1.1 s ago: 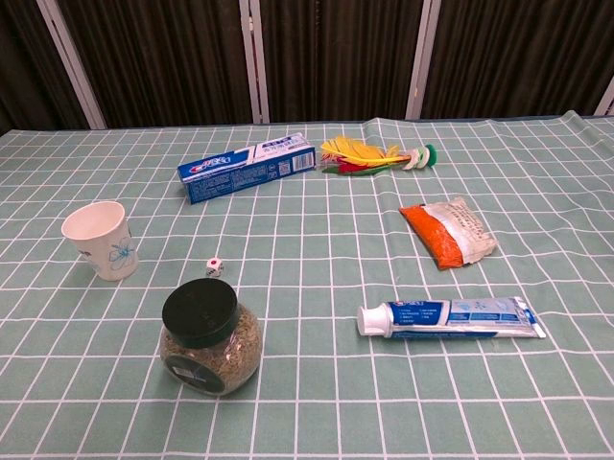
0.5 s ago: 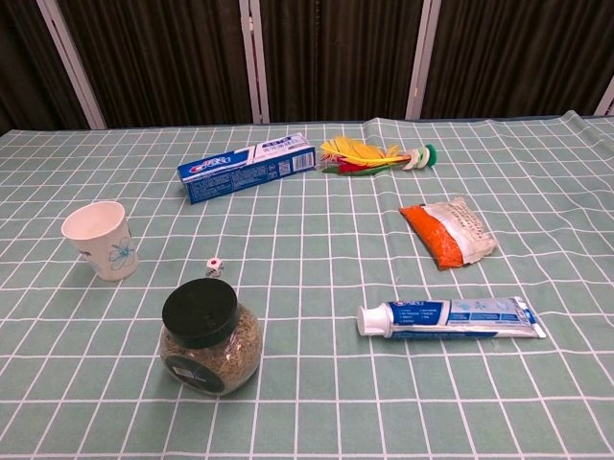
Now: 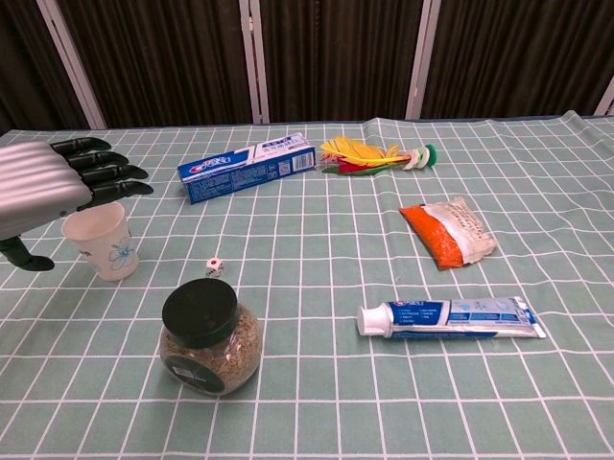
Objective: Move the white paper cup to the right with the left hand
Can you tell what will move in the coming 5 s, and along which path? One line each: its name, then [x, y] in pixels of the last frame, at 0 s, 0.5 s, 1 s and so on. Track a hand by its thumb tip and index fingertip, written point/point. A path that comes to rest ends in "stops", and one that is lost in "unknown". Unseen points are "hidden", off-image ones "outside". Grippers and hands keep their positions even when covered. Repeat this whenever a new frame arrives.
white paper cup: [102, 241] [102, 241] [104, 240] [107, 226] [95, 232] [98, 237] [91, 245] [83, 250] [86, 244] [132, 199] [205, 192]
left robot hand: [50, 264]/[151, 190] [71, 257]/[165, 206] [82, 254]/[112, 227] [95, 242]/[114, 201] [79, 249]/[112, 195] [65, 249]/[136, 161] [67, 266]/[150, 194] [78, 276]/[137, 220] [93, 263]/[122, 225] [144, 205]/[150, 161] [205, 188]/[201, 152]

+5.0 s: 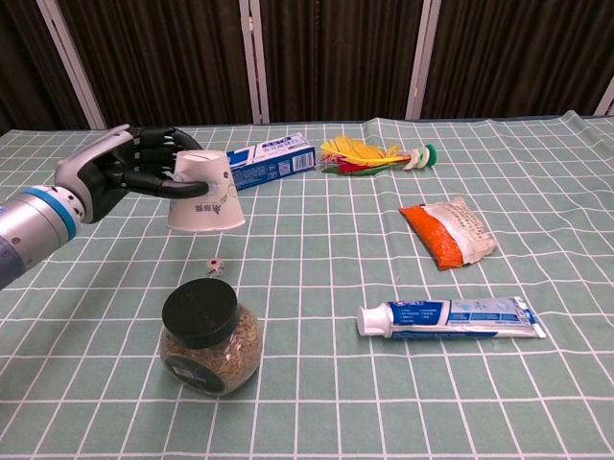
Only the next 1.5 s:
white paper cup: [205, 192] [221, 223] [223, 238] [224, 245]
left robot hand: [205, 188]/[201, 152] [224, 221]/[218, 186] [221, 229]/[215, 167] [153, 207]/[152, 106]

